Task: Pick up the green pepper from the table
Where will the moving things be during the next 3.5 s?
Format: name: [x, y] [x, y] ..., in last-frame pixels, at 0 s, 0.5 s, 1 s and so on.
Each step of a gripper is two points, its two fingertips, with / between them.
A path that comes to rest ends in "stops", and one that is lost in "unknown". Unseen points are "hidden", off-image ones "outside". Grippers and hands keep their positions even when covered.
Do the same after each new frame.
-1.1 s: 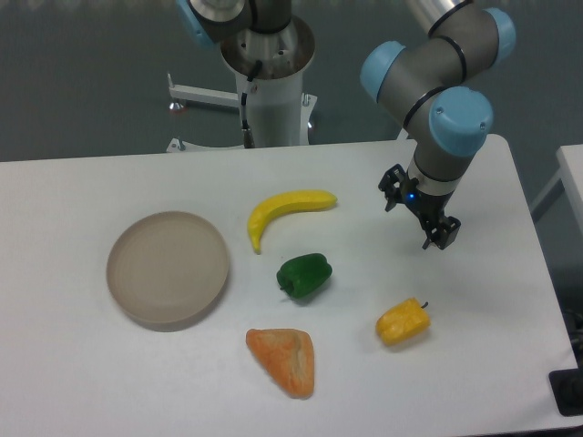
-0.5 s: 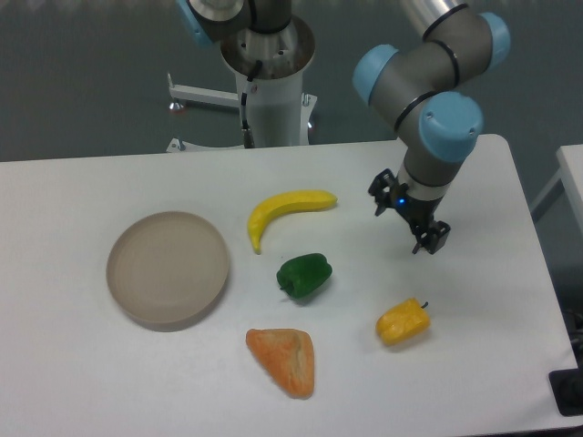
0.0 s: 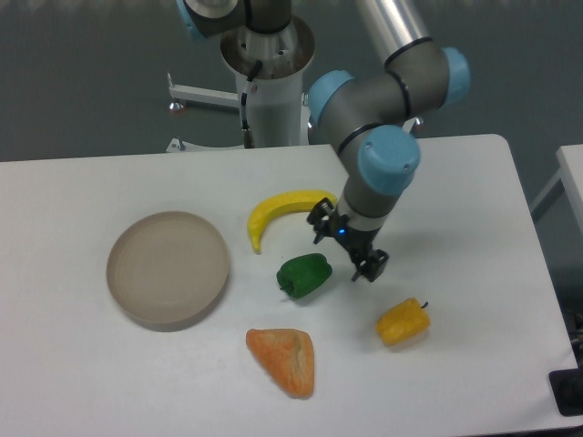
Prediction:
green pepper: [304, 275] [304, 275] [304, 275] [305, 269] [353, 241] [392, 219] [397, 219] [402, 219]
gripper: [355, 278]/[319, 244] [324, 287]/[292, 252] [316, 291]/[285, 256] [305, 277]/[297, 269] [363, 236]/[354, 229] [402, 221]/[394, 213] [413, 225]/[404, 217] [412, 225]/[403, 216]

